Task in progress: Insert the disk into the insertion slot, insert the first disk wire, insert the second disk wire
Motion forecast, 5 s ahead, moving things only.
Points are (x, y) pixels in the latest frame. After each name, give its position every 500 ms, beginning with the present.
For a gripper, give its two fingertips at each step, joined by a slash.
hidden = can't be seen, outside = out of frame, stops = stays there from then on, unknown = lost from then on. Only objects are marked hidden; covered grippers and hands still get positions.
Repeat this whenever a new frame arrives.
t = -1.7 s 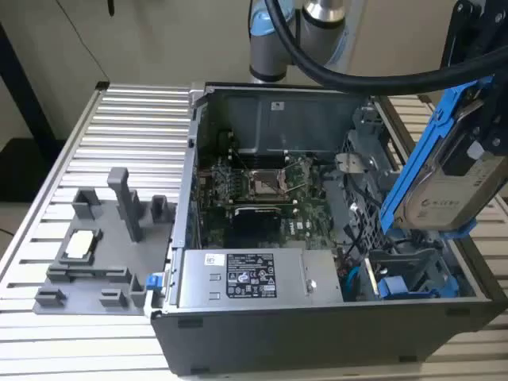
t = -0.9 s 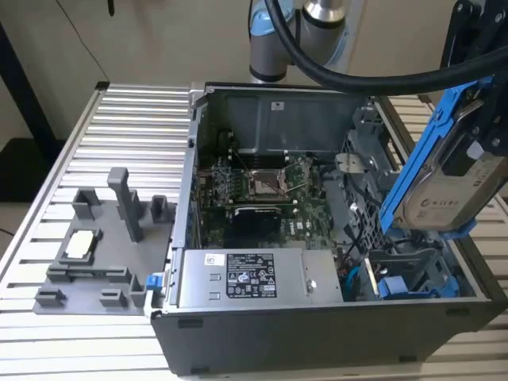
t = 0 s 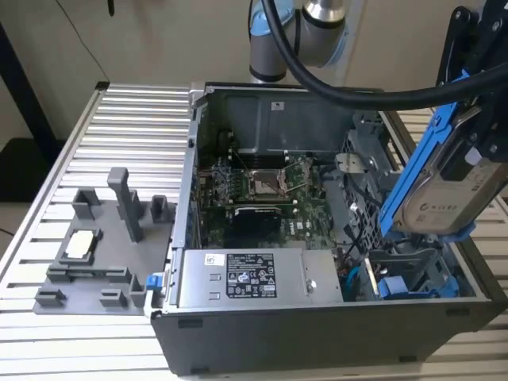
hard disk in blue caddy: (448, 165) (448, 171) (447, 177) (446, 183) (445, 188) (444, 194) (442, 200) (440, 205) (437, 211) stops
gripper: (418, 164)/(426, 179) (418, 169)/(427, 184) (418, 174)/(426, 189) (418, 179)/(425, 193) (418, 183)/(425, 198) (417, 188)/(425, 203) (415, 193)/(422, 208) (412, 198)/(420, 212) (412, 201)/(420, 216) stops

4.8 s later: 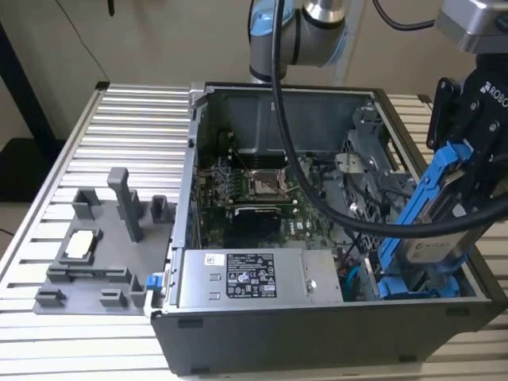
hard disk in blue caddy: (436, 212) (433, 214) (431, 217) (428, 219) (426, 222) (424, 223) (423, 225) (421, 229) (420, 235) stops
gripper: (410, 203)/(418, 217) (406, 205)/(414, 220) (404, 207)/(411, 222) (401, 209)/(408, 223) (399, 212)/(406, 226) (396, 212)/(403, 226) (394, 212)/(400, 226) (390, 216)/(396, 230) (388, 221)/(393, 234) stops

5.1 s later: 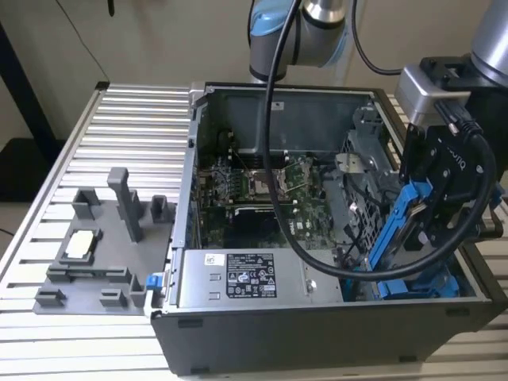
hard disk in blue caddy: (418, 238) (410, 253) (402, 268) stops
gripper: (386, 223)/(391, 237) (385, 221)/(393, 239) (387, 218)/(395, 236) (390, 212)/(398, 231) (397, 211)/(405, 229) (406, 208)/(415, 227) (412, 206)/(421, 224) (414, 203)/(424, 221) stops

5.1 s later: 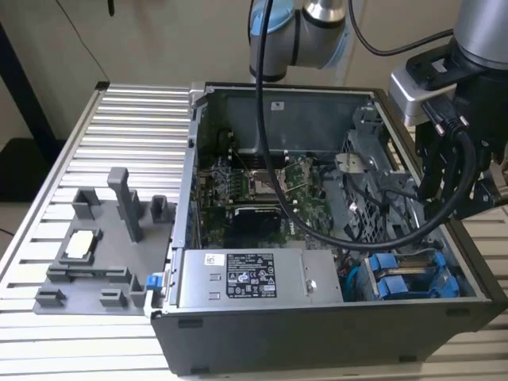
gripper: (413, 201)/(423, 219) (415, 205)/(420, 215) (416, 208)/(419, 213) (416, 209)/(419, 214) (416, 209)/(419, 215) (417, 211)/(420, 216) (417, 215)/(420, 220) (417, 220)/(420, 225) (418, 225)/(421, 231) (418, 228)/(422, 234) (416, 224)/(419, 230)

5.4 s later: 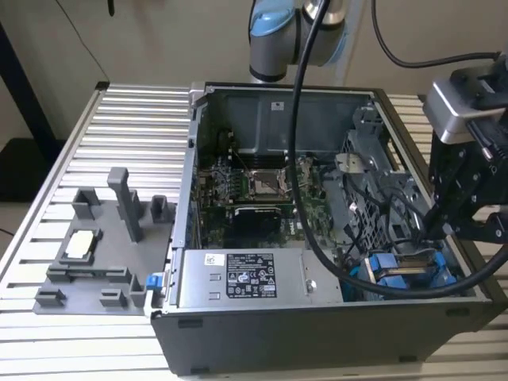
gripper: (415, 224)/(417, 230) (415, 226)/(417, 231) (417, 226)/(419, 232) (417, 226)/(419, 232) (417, 226)/(419, 232) (416, 227)/(419, 233) (415, 227)/(417, 233) (414, 228)/(416, 233) (413, 230)/(415, 236) (413, 233)/(415, 238) (411, 234)/(414, 240)

